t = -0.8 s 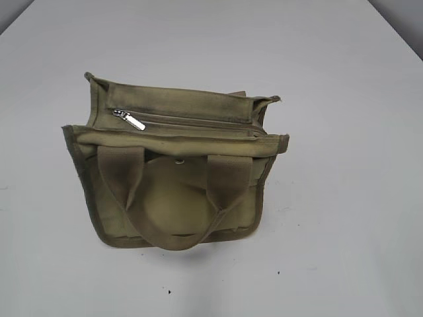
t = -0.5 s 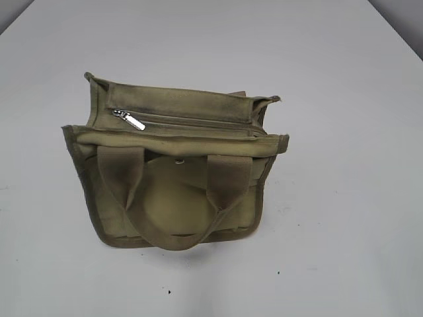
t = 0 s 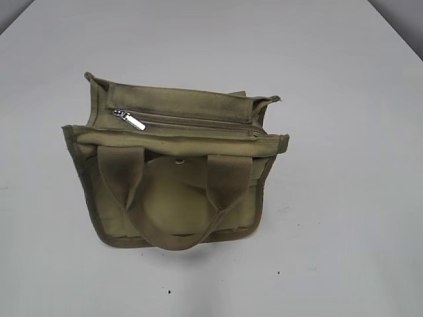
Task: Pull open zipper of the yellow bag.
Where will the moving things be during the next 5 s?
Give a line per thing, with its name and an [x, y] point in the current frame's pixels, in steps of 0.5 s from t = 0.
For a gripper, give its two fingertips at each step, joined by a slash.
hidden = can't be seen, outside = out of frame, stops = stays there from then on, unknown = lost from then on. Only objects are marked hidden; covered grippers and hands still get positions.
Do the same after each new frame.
olive-yellow canvas bag: [174, 162] [174, 162] [174, 162] [175, 163] [175, 163] [175, 164] [174, 165] [170, 165] [169, 170] [168, 166] [168, 162]
robot's left gripper: outside outside outside [53, 103]/[70, 88] [129, 110]/[146, 99] [140, 95]/[140, 95] [141, 93]/[141, 93] [140, 92]/[141, 92] [140, 97]/[140, 97] [129, 89]/[130, 89] [128, 87]/[128, 87]
robot's right gripper: outside outside outside [372, 116]/[407, 86] [239, 95]/[261, 64] [145, 96]/[165, 64] [127, 111]/[149, 84] [130, 120]/[143, 105] [140, 125]/[142, 122] [224, 137]/[224, 137] [289, 140]/[289, 140]

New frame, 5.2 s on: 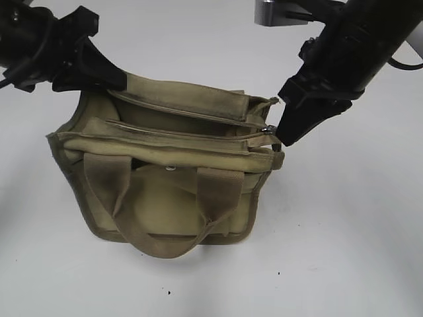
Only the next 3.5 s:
robot's left gripper: [127, 87]/[128, 86] [51, 66]/[76, 66] outside outside stops
robot's right gripper: [282, 141]/[283, 141] [312, 110]/[352, 96] outside outside outside stops

